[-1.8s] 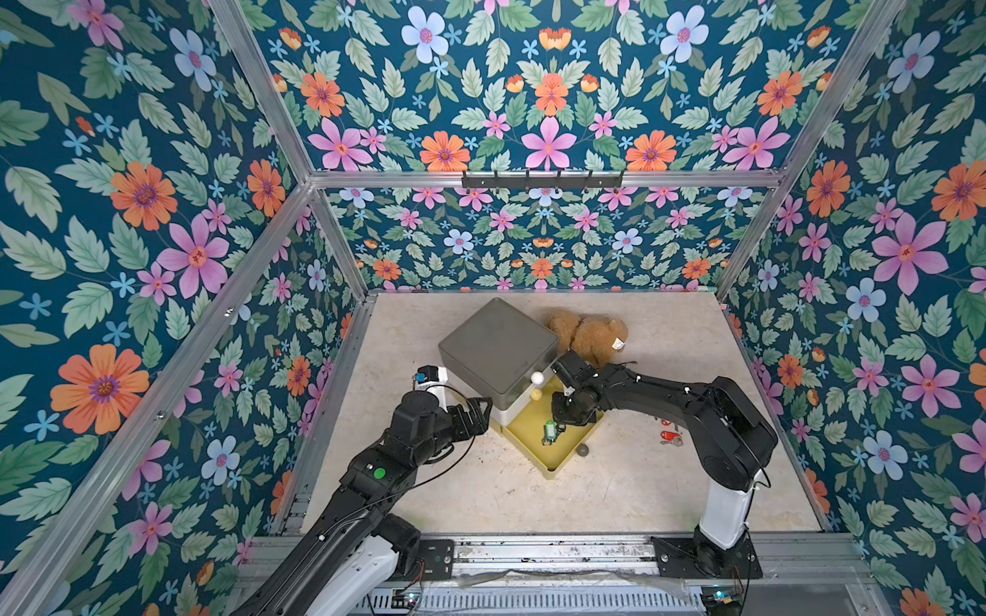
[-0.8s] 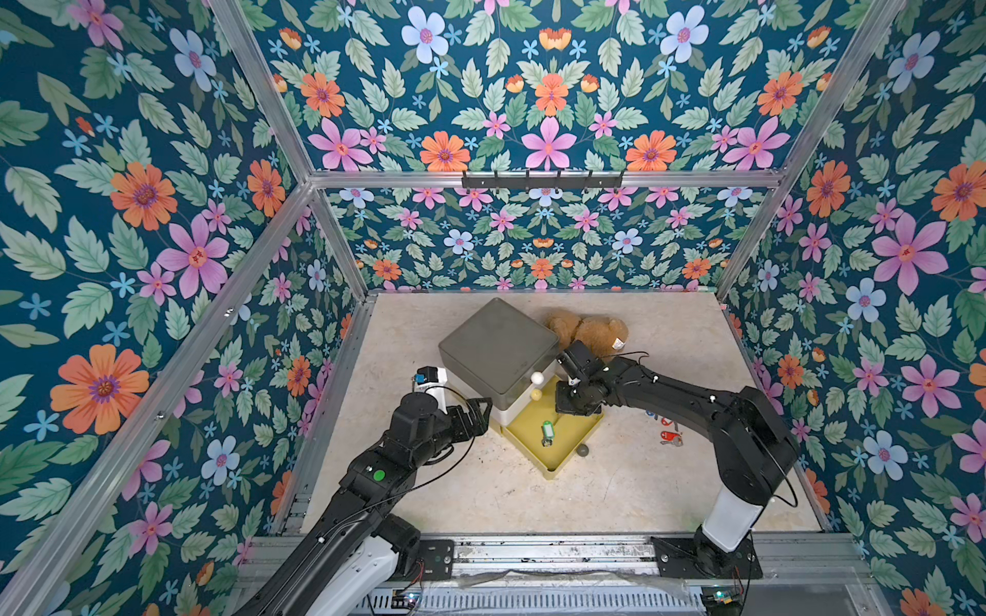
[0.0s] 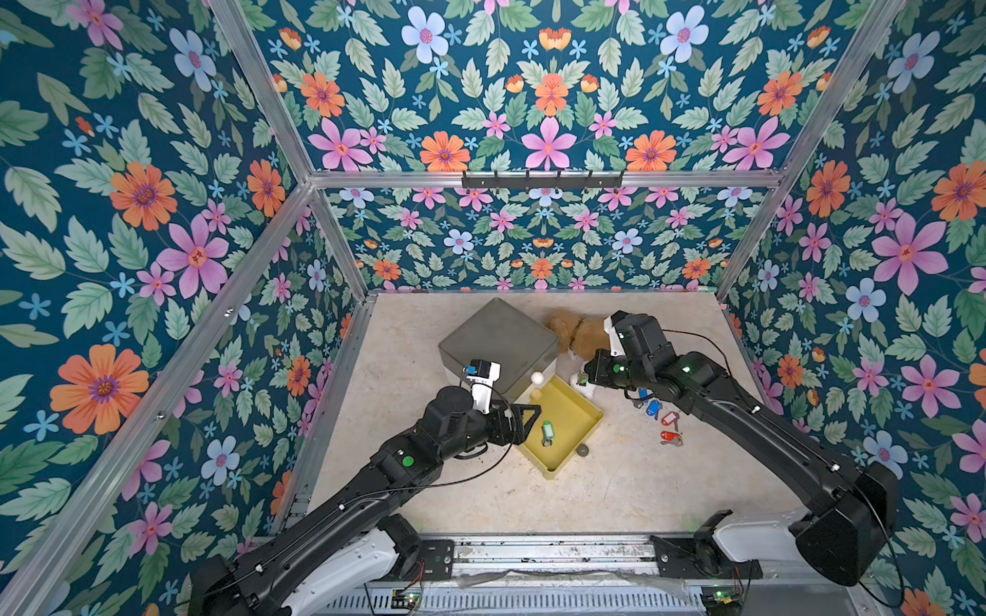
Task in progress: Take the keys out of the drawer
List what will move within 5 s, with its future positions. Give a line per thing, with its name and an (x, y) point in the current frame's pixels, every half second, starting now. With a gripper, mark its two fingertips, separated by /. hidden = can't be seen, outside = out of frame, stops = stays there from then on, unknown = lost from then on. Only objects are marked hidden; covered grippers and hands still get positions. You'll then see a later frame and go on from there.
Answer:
key with light green tag: (582, 380) (624, 393) (628, 402) (627, 407) (620, 409) (615, 406) (613, 407) (614, 410) stops
robot's left gripper: (508, 404)/(540, 410) (530, 406)/(561, 417) (561, 422)/(594, 440) (560, 427)/(596, 446) (543, 426)/(580, 442) (546, 426)/(583, 441) (545, 426)/(582, 442) (543, 428)/(580, 443) stops
robot's right gripper: (585, 369)/(586, 369) (630, 382)/(630, 382) (648, 395)/(648, 396) (633, 404)/(633, 404) (625, 404)/(625, 404) (618, 403)/(618, 403) (616, 402)/(616, 402) (622, 410)/(622, 410) (625, 421)/(625, 421) stops

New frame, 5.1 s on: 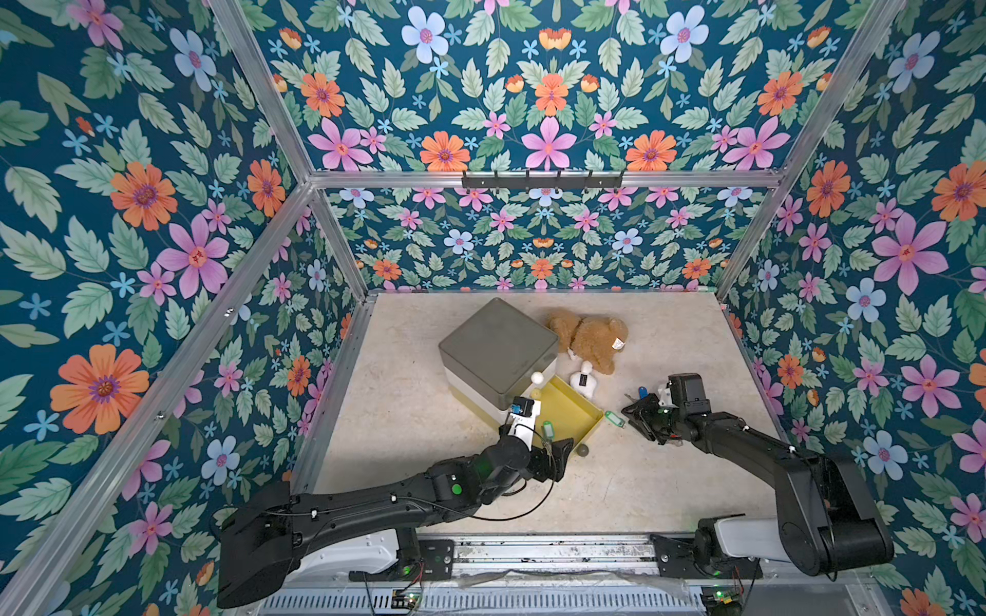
key with green tag: (549, 433) (549, 433) (549, 433) (549, 433) hidden hidden (545, 431) (542, 433) (547, 422) (552, 413) (574, 404)
robot's left gripper: (534, 428)/(571, 442) (513, 429)/(550, 434) (482, 430)/(518, 428) (474, 436)/(509, 432) (472, 437)/(507, 432) (473, 438)/(508, 433) (472, 438)/(507, 432) (472, 439)/(507, 433) (475, 438)/(510, 432) (489, 433)/(526, 432) (503, 428)/(540, 433)
robot's right gripper: (622, 411)/(629, 421) (624, 387)/(633, 397) (568, 395)/(580, 400) (542, 430)/(555, 431) (542, 440)/(554, 440) (543, 440)/(554, 439) (546, 438)/(553, 438) (553, 433)/(553, 433) (558, 422)/(559, 422) (564, 413)/(564, 412) (582, 402)/(582, 402)

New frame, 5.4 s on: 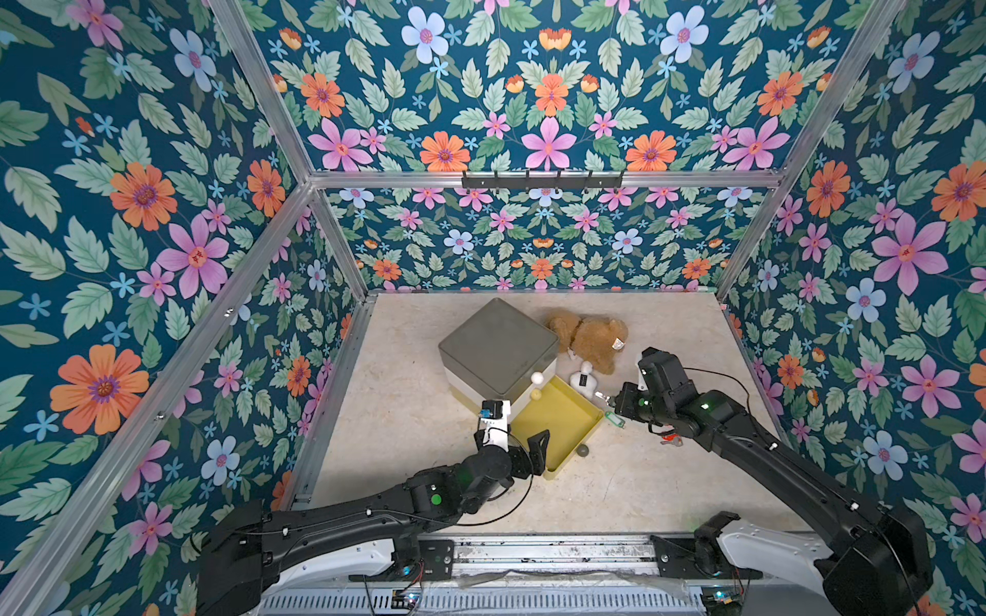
key with green tag: (604, 399) (630, 411) (638, 422) (634, 429) stops
robot's left gripper: (510, 427)/(547, 433) (537, 431)/(575, 442) (541, 434)/(578, 447) (540, 435)/(577, 448) (540, 436)/(577, 449) (540, 436)/(577, 449) (535, 435)/(572, 447) (533, 436)/(570, 448) (532, 436)/(569, 447) (525, 429)/(563, 438) (501, 384)/(543, 389)
robot's right gripper: (616, 401)/(616, 401) (639, 410)/(640, 410) (643, 421)/(643, 421) (640, 430)/(640, 430) (635, 436)/(636, 436) (630, 441)/(630, 442) (632, 430)/(632, 431) (635, 429)/(636, 429) (637, 427)/(639, 429) (636, 411)/(645, 418) (622, 415)/(630, 423)

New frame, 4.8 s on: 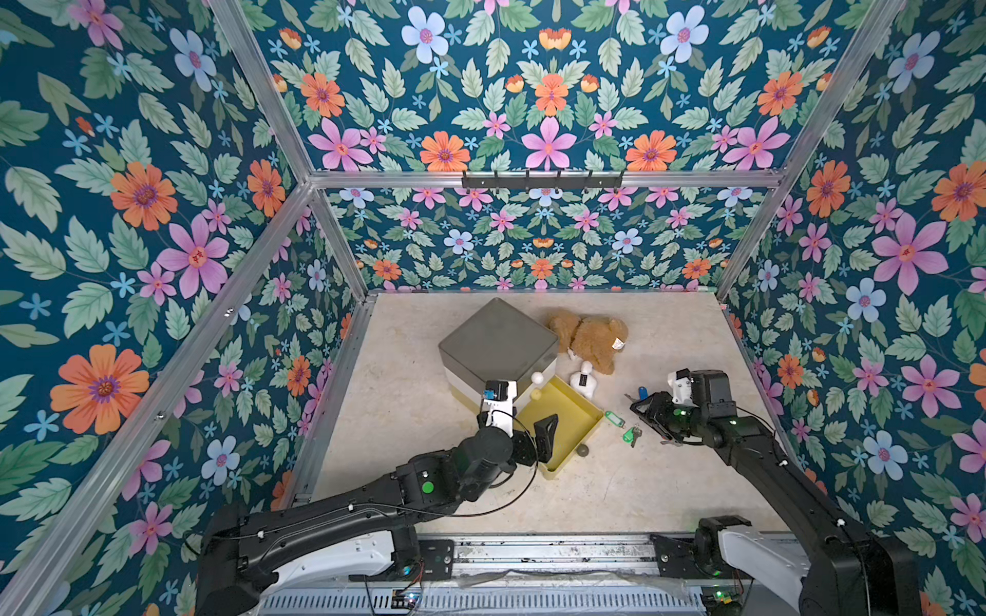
yellow drawer: (552, 425) (552, 425) (552, 425) (552, 425) (551, 424) (546, 420) (541, 416) (534, 410) (524, 403) (516, 397) (510, 391)
robot's left gripper: (516, 410)/(556, 418) (486, 351)/(527, 352) (488, 337)/(518, 330) (493, 344)/(520, 334) stops
robot's right gripper: (630, 407)/(639, 416) (615, 421)/(623, 429) (613, 432)/(621, 441) (603, 448)/(611, 457) (591, 445)/(598, 455) (584, 436)/(591, 445) (577, 429)/(584, 438) (566, 421)/(573, 430) (557, 413)/(564, 423) (551, 409)/(557, 418) (546, 403)/(552, 412)

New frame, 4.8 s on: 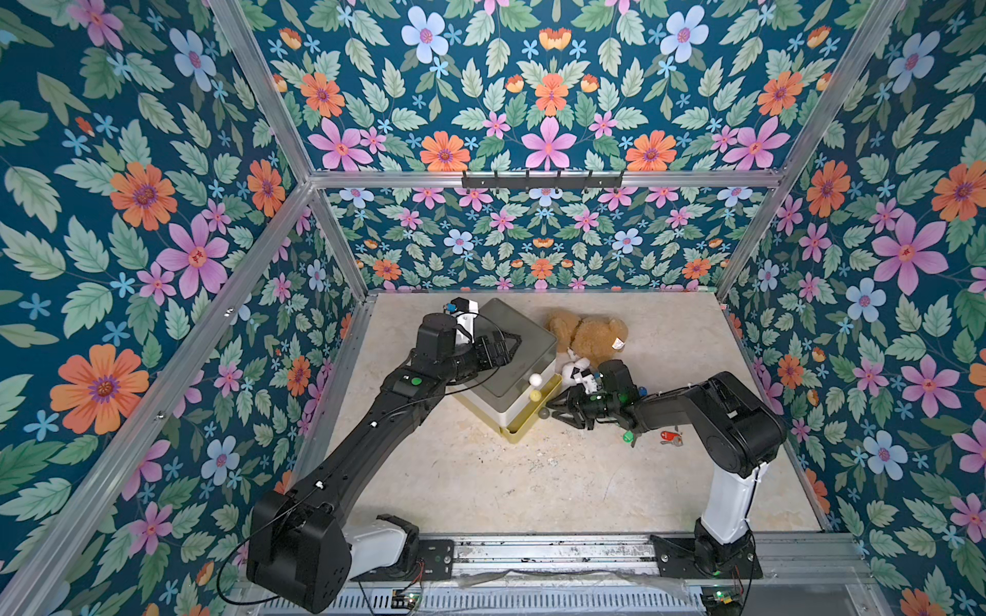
robot's left gripper: (491, 347)/(519, 339) (491, 347)/(519, 338) (490, 347)/(519, 339) (489, 348)/(518, 339) (485, 333)/(515, 326) (458, 339)/(492, 335) (418, 376)/(458, 371) (393, 392)/(436, 385) (389, 396)/(432, 390) (377, 395)/(417, 387) (389, 380)/(427, 376)
robot's right gripper: (547, 404)/(553, 414) (543, 400)/(548, 410) (541, 397)/(546, 407) (539, 395)/(546, 405) (559, 391)/(567, 401) (626, 367)/(636, 377) (669, 371)/(693, 377) (677, 377)/(708, 383) (684, 377)/(715, 385) (683, 378)/(713, 386) (677, 372)/(709, 378)

